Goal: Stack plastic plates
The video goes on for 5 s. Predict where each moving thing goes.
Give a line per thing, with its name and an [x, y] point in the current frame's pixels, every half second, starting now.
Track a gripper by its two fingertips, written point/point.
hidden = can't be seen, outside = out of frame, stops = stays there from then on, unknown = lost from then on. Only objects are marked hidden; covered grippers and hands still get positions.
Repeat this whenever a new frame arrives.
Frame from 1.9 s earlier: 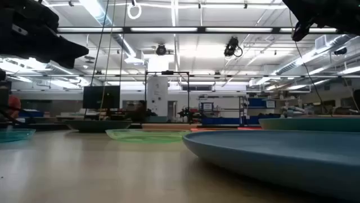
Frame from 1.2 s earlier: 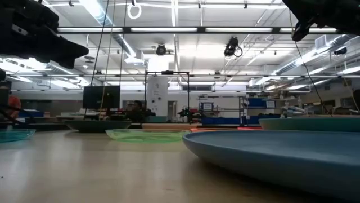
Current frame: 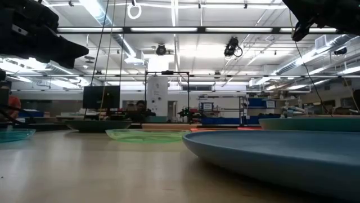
robot's left gripper: [87, 52]/[85, 51] [88, 49]/[85, 47] [90, 28]/[88, 26] [87, 33]/[84, 30] [91, 42]/[87, 36] [92, 45]/[86, 36] [94, 53]/[90, 44] [95, 40]/[92, 31] [101, 40]/[97, 30] [102, 38]/[96, 28] [105, 41]/[100, 32]
robot's right gripper: outside outside outside outside [266, 7]/[264, 10] [241, 34]/[241, 37] [228, 41]/[228, 43] [222, 29]/[222, 32] [228, 31]/[229, 34] [289, 55]/[288, 56] [338, 85]/[336, 85]

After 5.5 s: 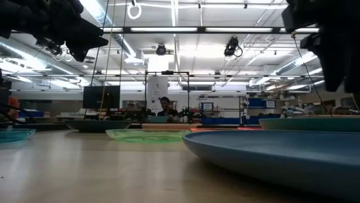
teal green deep plate: [319, 126] [319, 126] [319, 126] [319, 126] [317, 125] [316, 115] [309, 89] [293, 66] [274, 50] [282, 63] [291, 77]
robot's left gripper: [108, 43]/[103, 34] [107, 44]/[103, 35] [107, 44]/[103, 35] [104, 47]/[98, 36] [107, 59]/[102, 50] [108, 59]/[103, 51] [110, 62]/[108, 54] [111, 62]/[109, 55] [108, 59]/[105, 49] [91, 51]/[85, 37] [76, 46]/[66, 30]
robot's right gripper: [356, 91]/[336, 91] outside outside outside outside outside outside [359, 51]/[357, 51] outside outside outside

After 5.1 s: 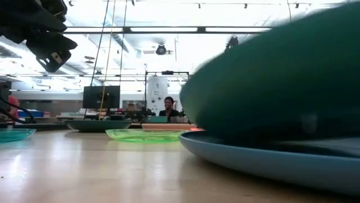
teal green deep plate: [292, 80] [297, 105] [297, 113] [298, 121] [298, 127] stops
robot's left gripper: [76, 45]/[65, 29] [79, 45]/[69, 30] [82, 46]/[74, 32] [90, 47]/[83, 37] [92, 41]/[85, 30] [99, 47]/[95, 39] [112, 56]/[112, 52] [112, 86]/[114, 83] [113, 97]/[115, 96] [110, 113]/[112, 115] [92, 124]/[93, 127]
robot's right gripper: outside outside outside outside outside [318, 69]/[291, 72] [236, 68]/[231, 70] [232, 78]/[230, 77] [220, 77]/[221, 76] [219, 77]/[220, 75] [217, 80]/[218, 79]

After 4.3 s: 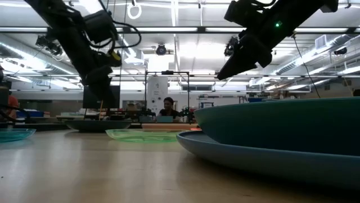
dark green plate: [98, 126] [95, 126] [92, 126] [102, 116] [116, 105] [129, 93] [164, 75] [210, 73] [240, 60] [270, 46] [290, 60]
robot's left gripper: [111, 106]/[113, 106] [101, 122]/[102, 124] [89, 128]/[89, 130] [89, 128]/[89, 129] [112, 109]/[111, 109] [126, 91]/[126, 92] [156, 72]/[155, 72] [192, 74]/[192, 74] [215, 45]/[215, 46] [234, 53]/[233, 53] [252, 61]/[251, 63]
robot's right gripper: [219, 77]/[220, 75] [219, 81]/[220, 79] [215, 78]/[216, 77] [216, 78]/[216, 76] [230, 68]/[231, 68] [243, 62]/[243, 62] [268, 71]/[268, 71] [276, 50]/[276, 51] [289, 40]/[288, 43] [302, 38]/[300, 40] [304, 27]/[301, 31]

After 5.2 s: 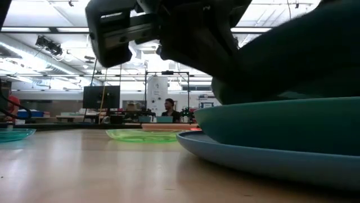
dark green plate: [298, 65] [292, 103] hidden hidden hidden hidden hidden hidden hidden hidden hidden
peach orange plate: [169, 127] [169, 127] [169, 127] [169, 127] [169, 127] [169, 127] [169, 127] [169, 127] [169, 127] [164, 127] [158, 123]
robot's left gripper: [244, 80]/[242, 81] [231, 95]/[220, 102] [216, 67]/[205, 71] [183, 54]/[174, 54] [162, 65]/[157, 66] [160, 88]/[159, 92] [158, 101]/[158, 105] [152, 108]/[151, 111] [155, 121]/[154, 125] [150, 134]/[149, 136] [145, 131]/[145, 132]
robot's right gripper: [304, 25]/[301, 29] [301, 18]/[298, 23] [299, 21]/[297, 26] [269, 40]/[267, 43] [241, 50]/[240, 52] [239, 54]/[238, 56] [241, 50]/[239, 52] [247, 60]/[246, 62] [238, 65]/[238, 66] [236, 68]/[236, 68] [240, 73]/[240, 73]

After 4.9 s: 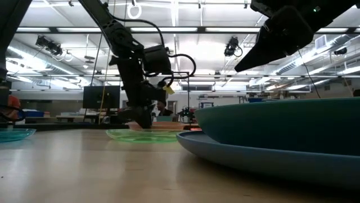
peach orange plate: [157, 126] [163, 110] [163, 109] [192, 93] [225, 84] [265, 87] [305, 90] hidden hidden hidden hidden
robot's left gripper: [146, 134]/[146, 134] [153, 115]/[153, 115] [146, 113]/[146, 114] [165, 79]/[164, 79] [198, 82]/[197, 83] [224, 77]/[222, 78] [235, 101]/[231, 103] [242, 91]/[227, 99] [199, 84]/[189, 93] [134, 94]/[126, 102] [125, 97]/[114, 107]
robot's right gripper: [237, 69]/[237, 69] [251, 76]/[251, 74] [260, 69]/[257, 71] [286, 57]/[280, 62] [350, 47]/[338, 56] outside outside outside outside/[355, 40] [306, 33]/[298, 39] [294, 28]/[287, 34]

